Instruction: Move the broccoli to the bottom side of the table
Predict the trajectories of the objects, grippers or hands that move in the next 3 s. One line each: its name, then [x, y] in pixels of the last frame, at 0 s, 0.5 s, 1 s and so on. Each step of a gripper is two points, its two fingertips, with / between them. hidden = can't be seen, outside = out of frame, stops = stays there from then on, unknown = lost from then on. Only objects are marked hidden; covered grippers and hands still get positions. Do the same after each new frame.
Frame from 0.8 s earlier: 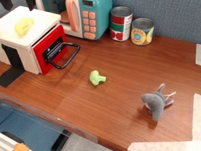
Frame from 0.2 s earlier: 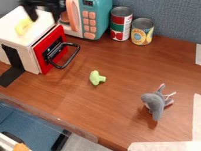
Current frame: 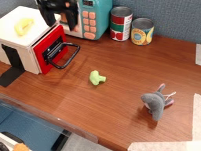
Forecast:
green toy broccoli: [97, 78] [97, 78] [97, 78] [93, 76] [88, 74] [71, 96] [64, 109]
black robot gripper: [51, 26]/[72, 30] [72, 53]/[92, 59] [80, 76]/[100, 83] [79, 77]/[98, 82] [79, 78]/[95, 82] [62, 99]/[78, 104] [55, 112]/[72, 119]

